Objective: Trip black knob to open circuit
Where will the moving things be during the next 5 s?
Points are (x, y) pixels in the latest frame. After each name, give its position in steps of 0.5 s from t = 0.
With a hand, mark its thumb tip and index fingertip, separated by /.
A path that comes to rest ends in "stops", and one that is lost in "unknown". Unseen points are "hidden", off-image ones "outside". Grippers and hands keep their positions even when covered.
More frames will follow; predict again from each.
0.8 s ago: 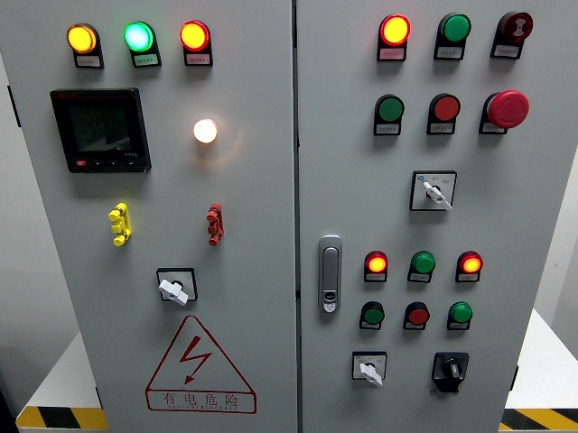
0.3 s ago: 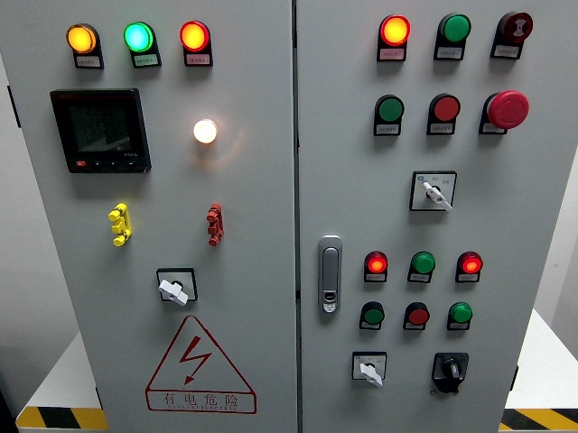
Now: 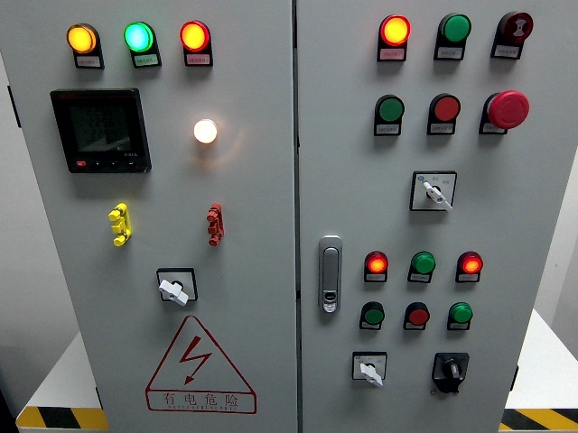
robot hand: outside outside outside outside outside outside outside outside (485, 431)/(487, 407) (479, 431)/(479, 398) (471, 426)/(470, 391)

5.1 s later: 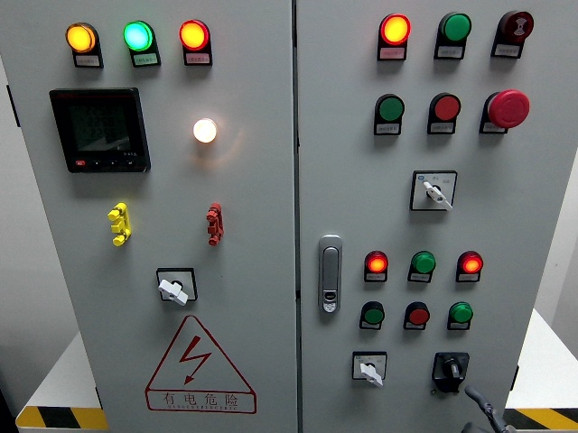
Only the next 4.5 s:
robot hand: (469, 425)/(468, 390) (458, 427)/(456, 392) (451, 423)/(451, 388) (445, 422)/(447, 387) (444, 421)/(446, 387) (453, 422)/(454, 391) (469, 429)/(470, 411) outside outside outside

